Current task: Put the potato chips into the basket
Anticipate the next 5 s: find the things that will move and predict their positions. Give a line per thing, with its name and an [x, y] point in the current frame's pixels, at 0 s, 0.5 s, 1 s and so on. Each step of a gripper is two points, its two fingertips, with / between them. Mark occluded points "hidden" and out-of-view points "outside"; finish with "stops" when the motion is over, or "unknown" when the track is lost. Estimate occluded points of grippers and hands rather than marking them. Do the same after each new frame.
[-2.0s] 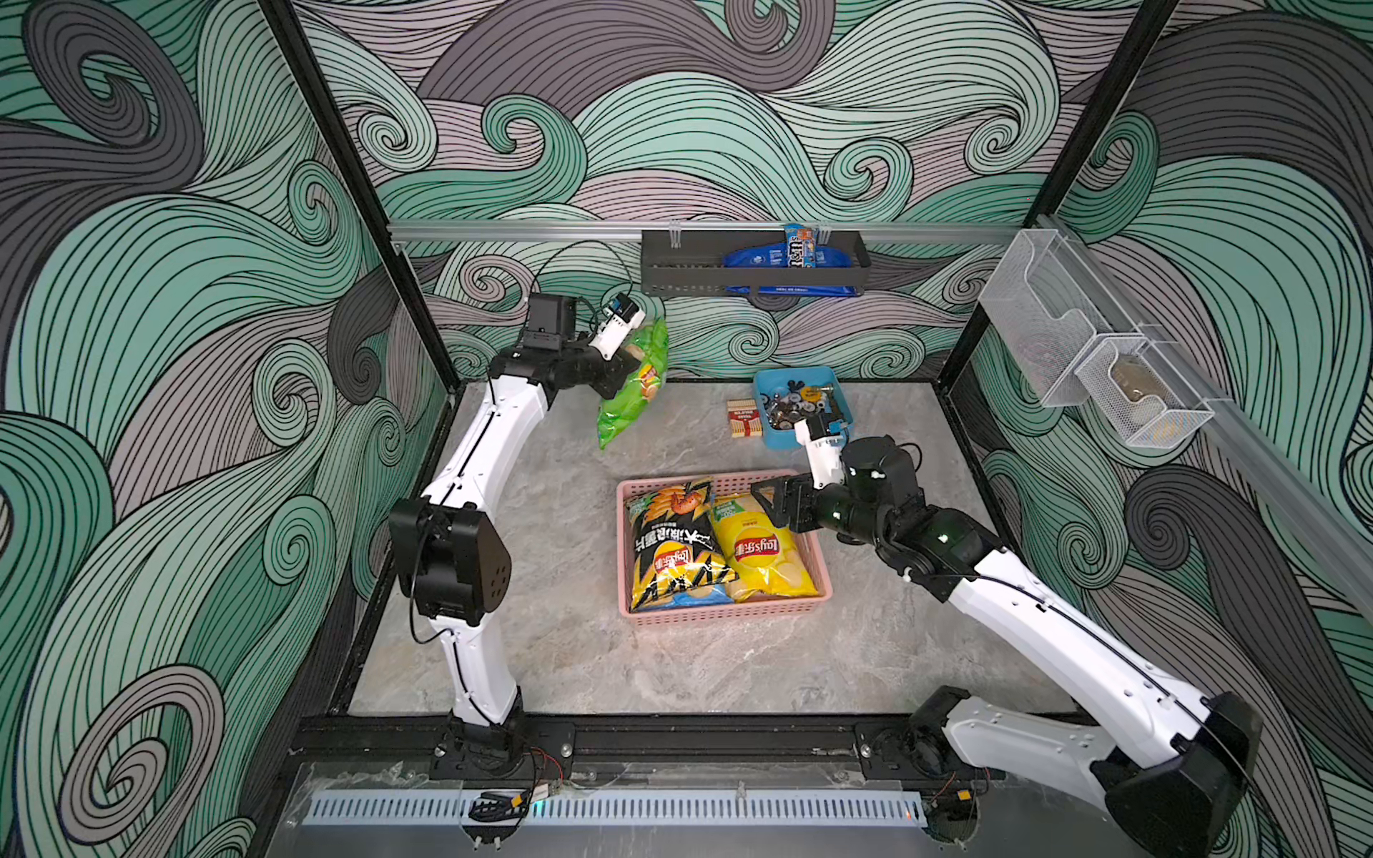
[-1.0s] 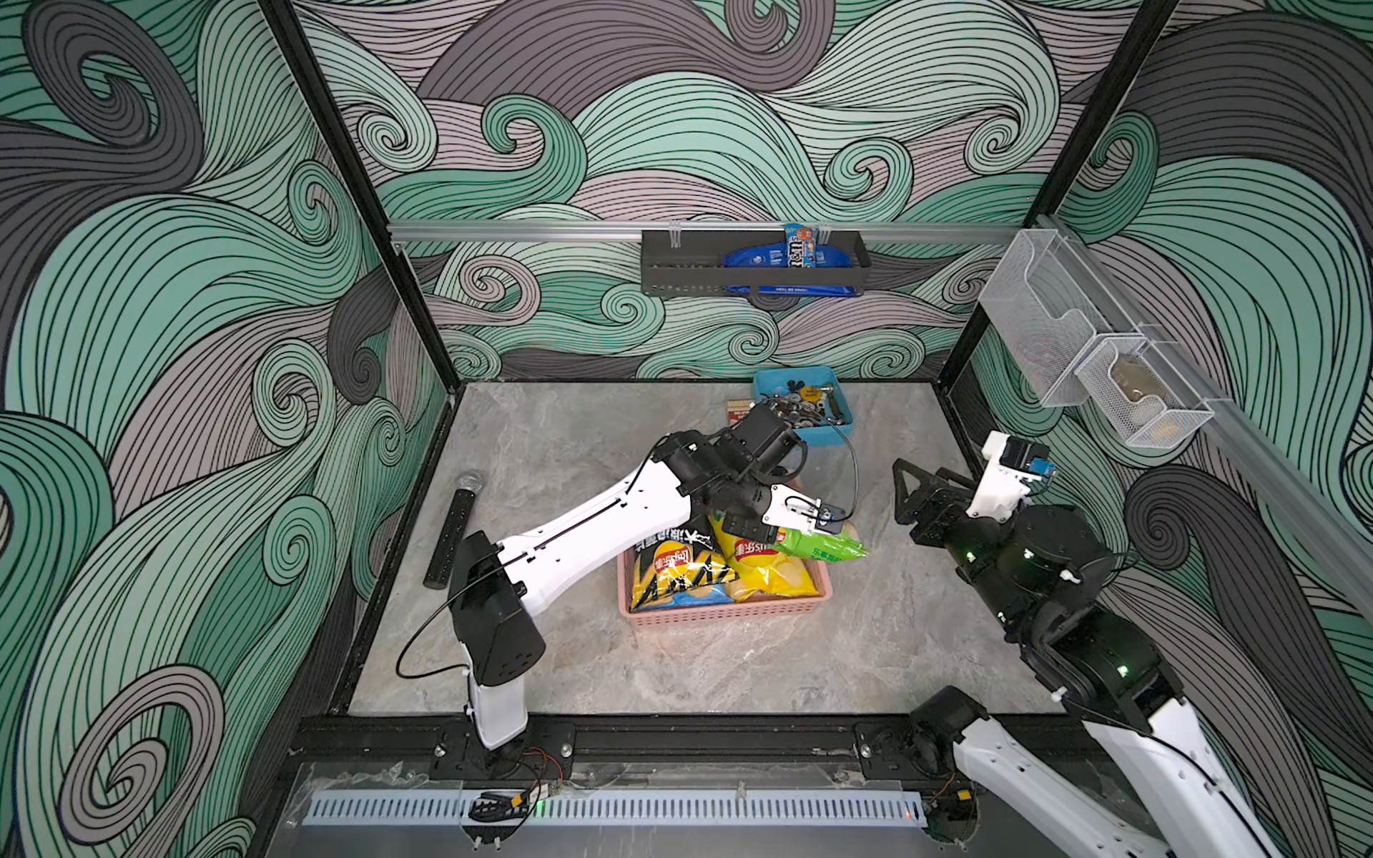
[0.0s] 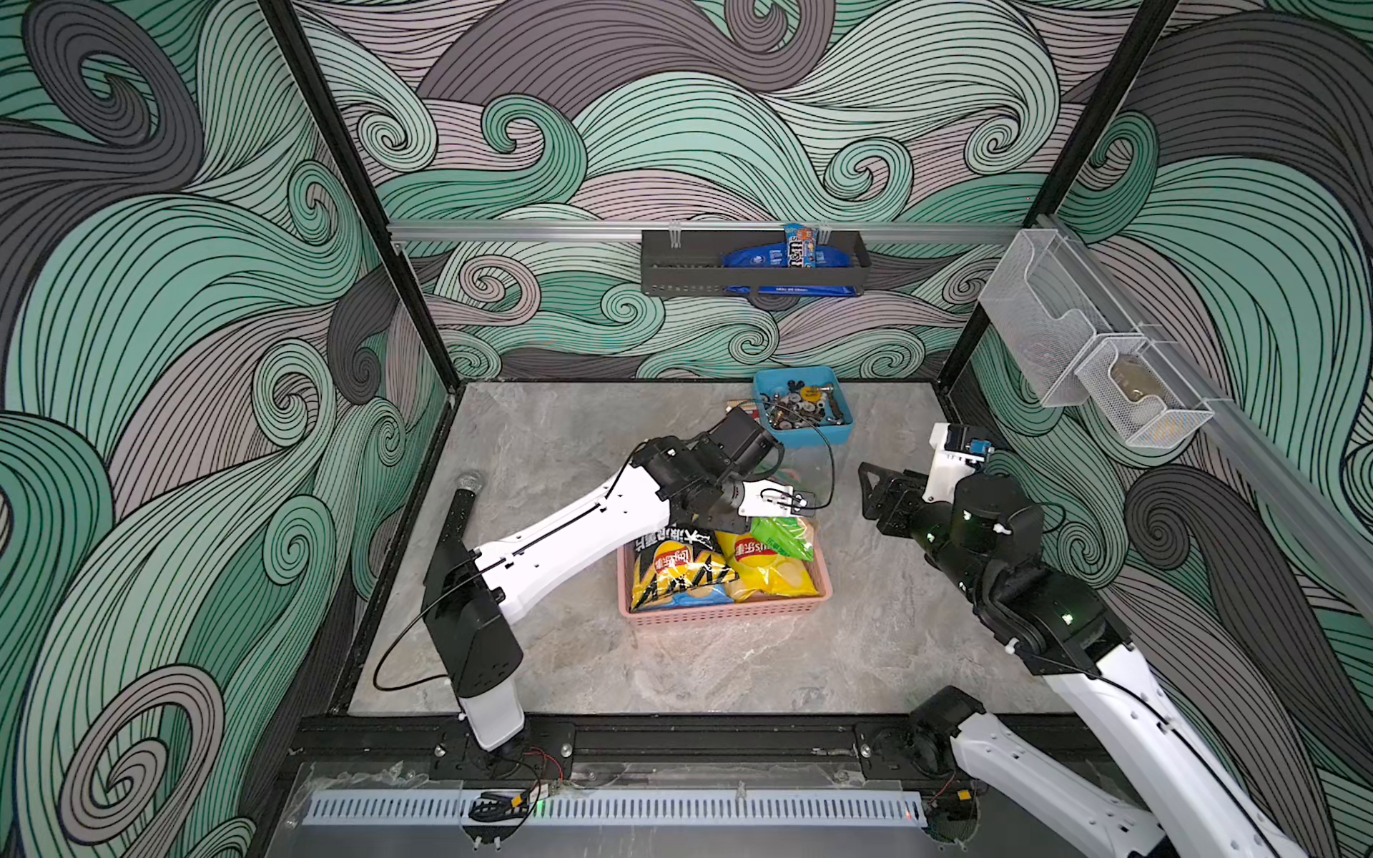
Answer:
left gripper: [749, 526]/[742, 530] [747, 513]/[740, 519] [750, 508]/[743, 512] [763, 514]/[757, 521] [754, 510]/[748, 516] [740, 532]/[730, 539] [702, 498]/[669, 517] [664, 539]/[639, 561] [653, 544]/[633, 566] stops
right gripper: [862, 463]/[867, 504] [857, 468]/[864, 509] [854, 472]/[860, 511] [854, 472]/[860, 511] [853, 472]/[859, 511] [834, 479]/[840, 515] [790, 496]/[798, 520] [760, 524]/[767, 544] [755, 535]/[763, 556] [741, 547]/[753, 570] [723, 560]/[740, 586]

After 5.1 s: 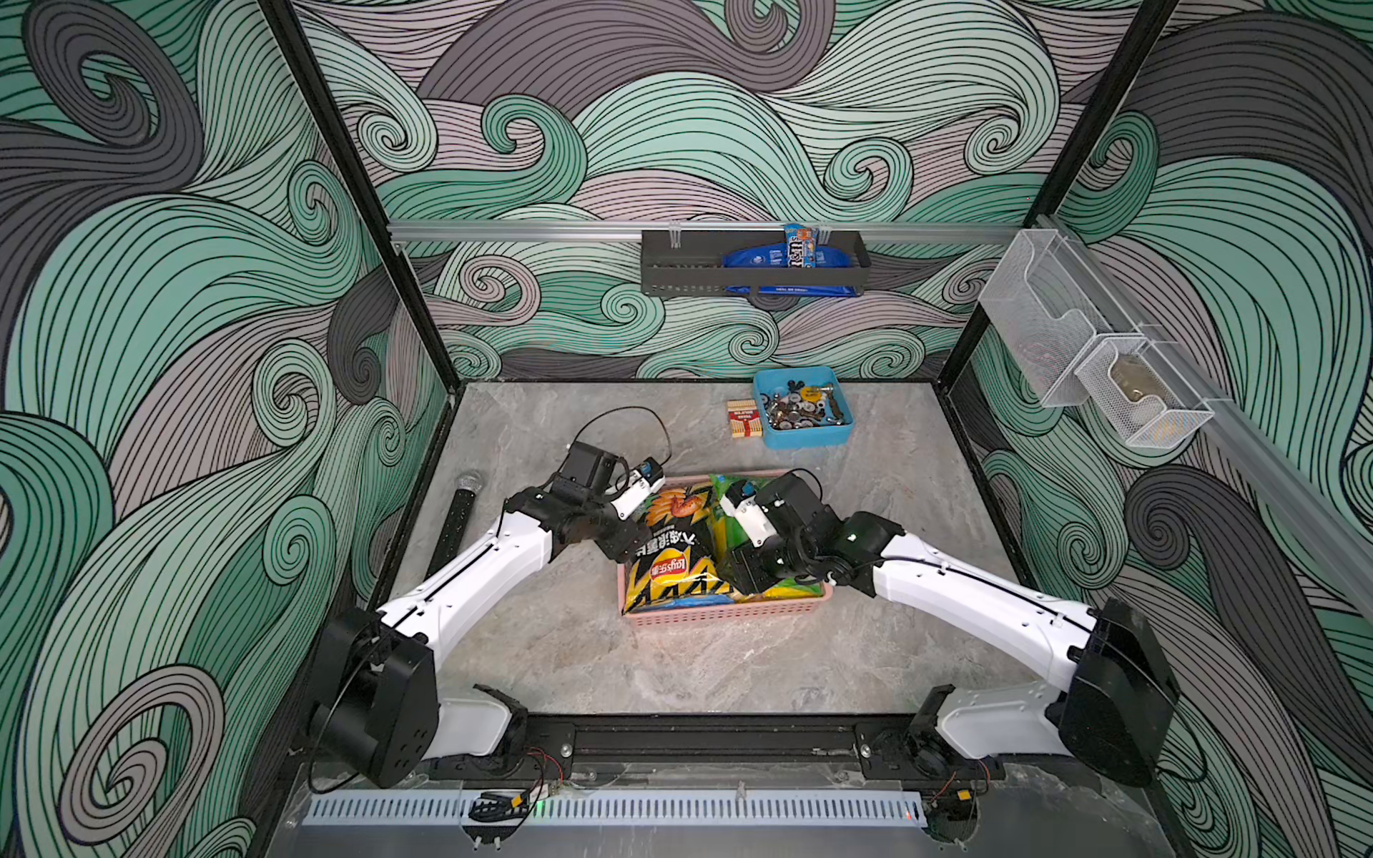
left gripper: [650, 538]/[631, 562] [650, 538]/[631, 562] [655, 543]/[636, 565] [649, 542]/[631, 564] [609, 529]/[599, 551] [574, 511]/[570, 535] [573, 489]/[569, 513] stops
right gripper: [721, 562]/[738, 588] [745, 508]/[756, 531] [745, 517]/[754, 543] [758, 517]/[765, 543] [825, 496]/[823, 526] [884, 474]/[874, 508] [882, 479]/[871, 516] [874, 492]/[864, 527] [865, 478]/[858, 515] stops

